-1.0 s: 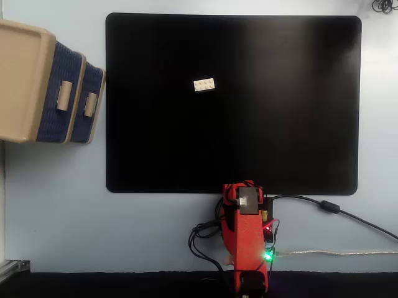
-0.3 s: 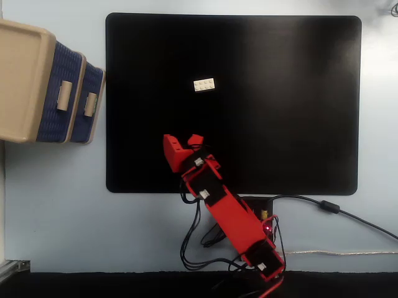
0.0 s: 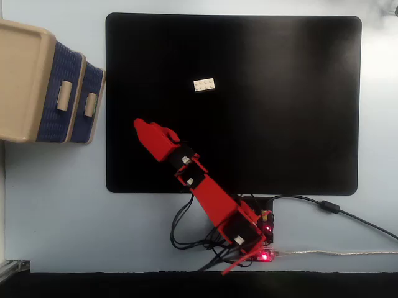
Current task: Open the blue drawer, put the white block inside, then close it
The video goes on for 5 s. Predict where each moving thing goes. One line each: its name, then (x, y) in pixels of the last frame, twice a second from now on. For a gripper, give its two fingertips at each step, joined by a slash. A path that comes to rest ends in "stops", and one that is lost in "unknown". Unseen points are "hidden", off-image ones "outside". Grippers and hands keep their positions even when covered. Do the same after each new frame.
blue lower drawer: (57, 96) (57, 96) (57, 96) (83, 103) (109, 110) stops
white block: (204, 84) (204, 84) (204, 84) (204, 84) (204, 84) (204, 84) hidden hidden hidden hidden (121, 103)
red gripper: (136, 119)/(152, 124) (97, 107)/(112, 112) (83, 100)/(95, 105) (112, 110)/(121, 114) (141, 120)/(146, 123) (185, 104)/(192, 110) (202, 78)/(206, 96) (203, 79)/(205, 91) (196, 73)/(199, 83) (158, 86)/(166, 93) (113, 105)/(127, 107)

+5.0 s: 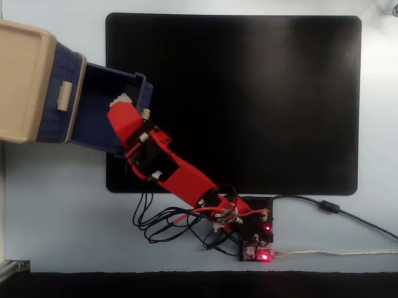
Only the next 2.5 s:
blue lower drawer: (109, 110) (109, 110) (95, 106) (81, 102) (66, 98) (57, 96)
white block: (121, 103) (121, 104) (109, 100) hidden hidden hidden
red gripper: (113, 105)/(127, 107) (144, 115)/(149, 120) (130, 117)/(134, 120) (164, 120)/(167, 124) (197, 123)/(200, 128) (218, 125)/(220, 130)

